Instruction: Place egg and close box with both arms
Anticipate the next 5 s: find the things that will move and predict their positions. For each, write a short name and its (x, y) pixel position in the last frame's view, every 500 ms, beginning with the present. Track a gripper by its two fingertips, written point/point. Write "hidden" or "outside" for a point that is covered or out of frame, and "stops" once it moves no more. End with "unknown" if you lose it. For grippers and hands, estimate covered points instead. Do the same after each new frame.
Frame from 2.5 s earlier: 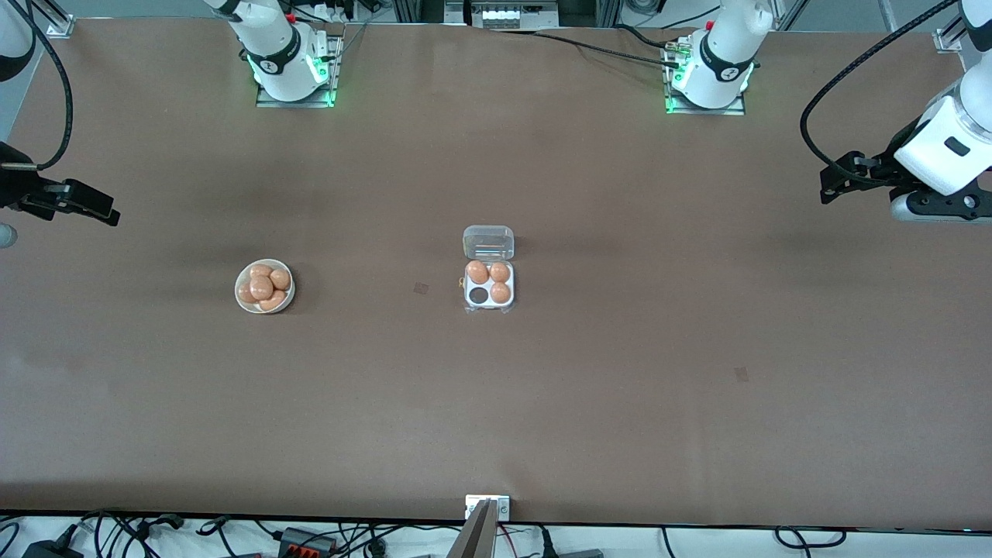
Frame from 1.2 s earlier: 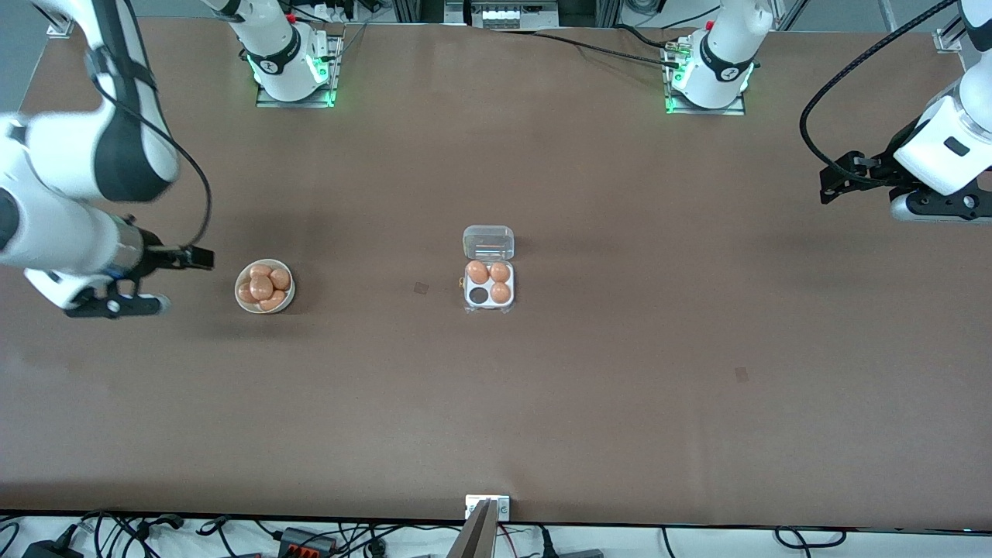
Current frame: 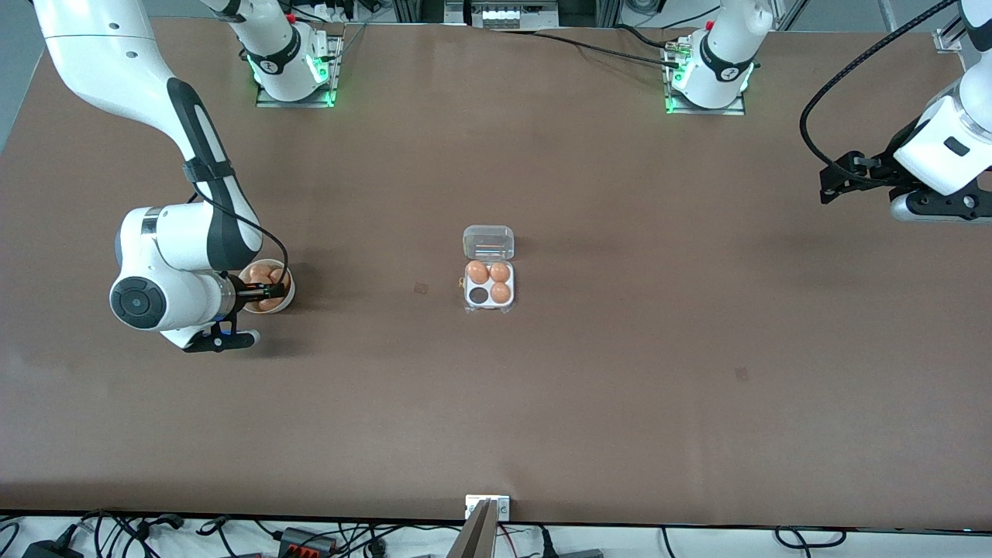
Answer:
brown egg: (260, 287) (260, 287) (260, 287) (260, 287) (284, 302) (373, 318) (425, 317) (477, 316) (482, 309) (477, 305) (477, 301)
robot's right gripper: (233, 294)/(275, 290) (237, 294)/(276, 290) (243, 293)/(277, 290) (255, 292)/(275, 290) (261, 311)/(283, 307) (368, 339)/(389, 327) (452, 331)/(470, 315) (476, 326)/(492, 311) (476, 318)/(492, 304) (470, 314)/(486, 300) (470, 310)/(486, 296)

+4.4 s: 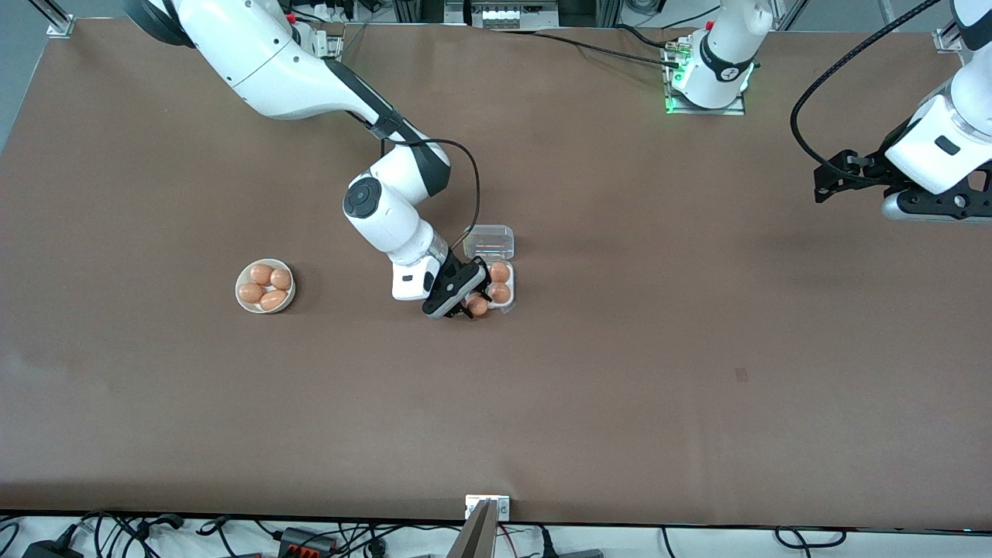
robot's right gripper: (471, 314)/(487, 300) (470, 312)/(486, 298) (477, 302)/(493, 288) (474, 297)/(490, 283) (465, 302)/(496, 275) (441, 307)/(477, 279) (337, 314)/(378, 293) (250, 300)/(298, 289) (199, 304)/(251, 302) (80, 280)/(138, 289) (28, 256)/(91, 265)

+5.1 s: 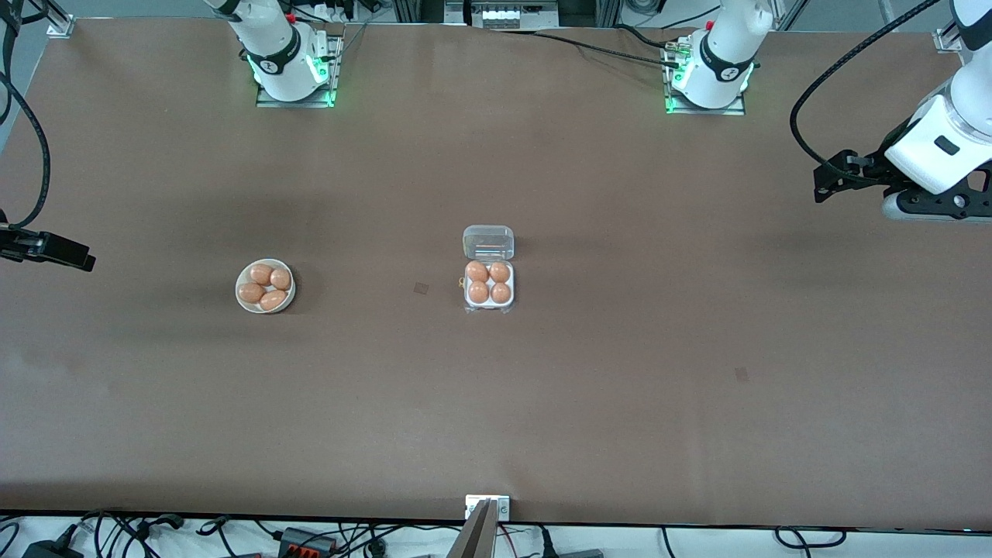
robot's left gripper: (819, 197)/(883, 199) (819, 197)/(883, 199) (819, 197)/(883, 199) (819, 197)/(883, 199) (818, 196)/(882, 199) (767, 157)/(825, 166) (695, 163)/(716, 170) (573, 159)/(574, 159) (512, 192)/(513, 192) (491, 247)/(492, 247) (508, 296)/(509, 296)
robot's right gripper: (27, 255)/(90, 264) (43, 231)/(104, 238) (51, 216)/(111, 223) (51, 216)/(111, 223) (52, 216)/(112, 223) (53, 217)/(113, 223) (56, 218)/(116, 224) stops

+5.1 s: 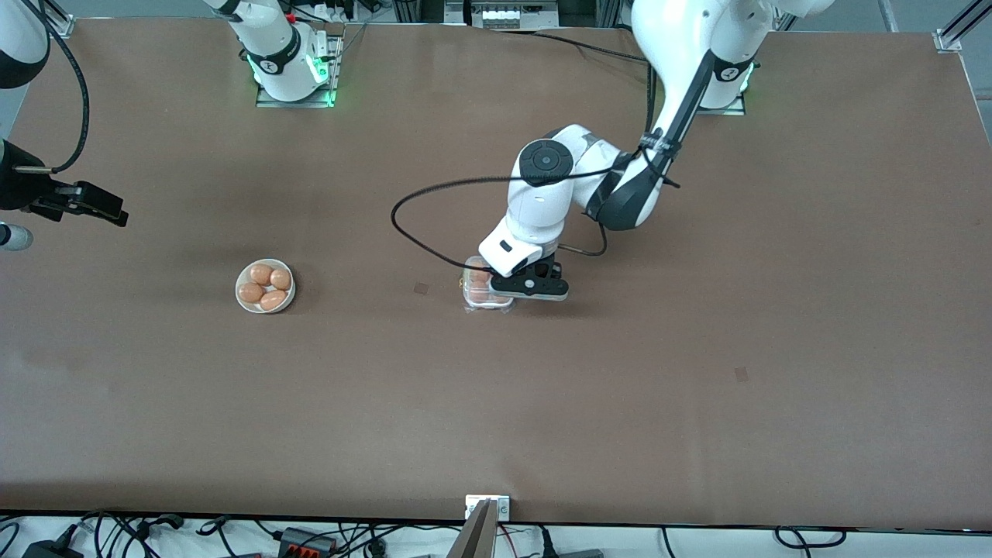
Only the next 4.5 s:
robot's left gripper: (520, 291)/(521, 291) (613, 258)/(621, 261) (718, 224)/(768, 234) (816, 247)/(881, 248) (831, 211)/(892, 215) (817, 180)/(879, 185) (823, 187)/(885, 190) (829, 195)/(891, 197) stops
robot's right gripper: (63, 216)/(122, 221) (62, 215)/(121, 220) (73, 217)/(132, 220) (75, 217)/(134, 220) (80, 216)/(138, 218) (84, 207)/(142, 210) (80, 198)/(138, 200) stops

